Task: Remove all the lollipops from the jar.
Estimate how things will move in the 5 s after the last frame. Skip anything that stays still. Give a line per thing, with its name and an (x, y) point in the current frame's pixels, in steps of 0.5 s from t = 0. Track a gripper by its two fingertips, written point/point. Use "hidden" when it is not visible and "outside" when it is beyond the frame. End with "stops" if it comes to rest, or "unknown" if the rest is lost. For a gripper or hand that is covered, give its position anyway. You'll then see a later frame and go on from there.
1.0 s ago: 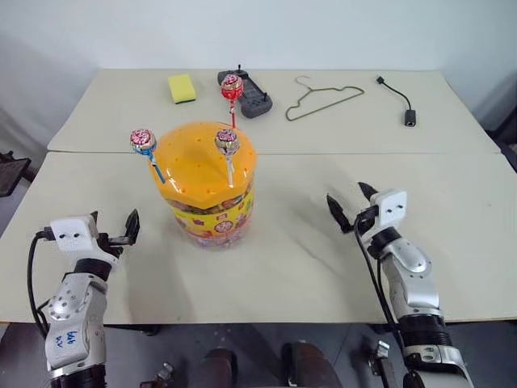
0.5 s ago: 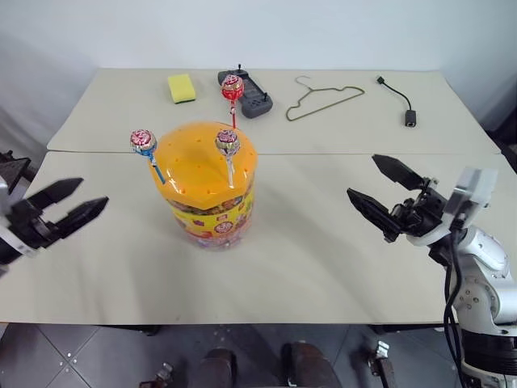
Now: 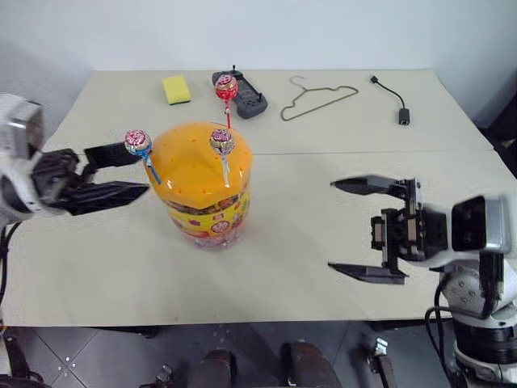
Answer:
blue lollipop: (142, 152) (145, 151) (137, 133) (33, 179) (52, 274) (68, 261) (66, 262) (63, 264) (64, 264) (69, 261) hidden
purple and white lollipop: (223, 153) (223, 153) (226, 146) (214, 154) (227, 152) (224, 154) (217, 154) (212, 155) (253, 129) (355, 139) (383, 214)
red lollipop: (226, 96) (228, 95) (229, 91) (221, 94) (235, 94) (232, 94) (225, 95) (220, 94) (220, 93) (221, 92) (214, 92)
left gripper: (145, 149)/(150, 187) (160, 158)/(163, 176) (161, 145)/(163, 149) (56, 191)/(58, 194) (63, 266)/(67, 271) (78, 198)/(93, 219) (70, 171)/(78, 196) (78, 160)/(81, 188) (90, 159)/(89, 191) (124, 178)/(121, 220) (143, 194)/(144, 240)
right gripper: (328, 264)/(330, 183) (321, 244)/(328, 170) (323, 197)/(336, 131) (314, 274)/(301, 206) (302, 257)/(295, 202) (279, 213)/(283, 162) (229, 188)/(240, 135) (208, 183)/(216, 146) (245, 141)/(249, 136) (344, 149)/(346, 145) (384, 221)/(388, 211)

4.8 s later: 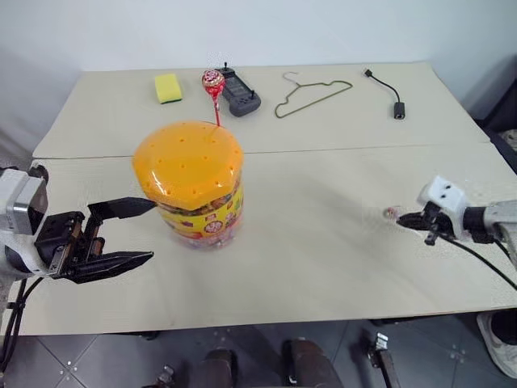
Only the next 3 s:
purple and white lollipop: (403, 217) (353, 210) (329, 199) (310, 194) stops
red lollipop: (214, 92) (214, 92) (219, 92) (217, 91) (266, 59) (360, 131) (399, 192)
left gripper: (157, 204)/(154, 254) (124, 180)/(129, 219) (97, 171)/(103, 195) (89, 162)/(94, 184) (110, 160)/(111, 193) (140, 194)/(138, 234) (147, 207)/(149, 240)
right gripper: (397, 221)/(398, 218) (366, 220)/(372, 200) (256, 140)/(266, 125) (209, 110)/(216, 102) (254, 82)/(258, 77) (351, 144)/(357, 138) (386, 195)/(401, 181)

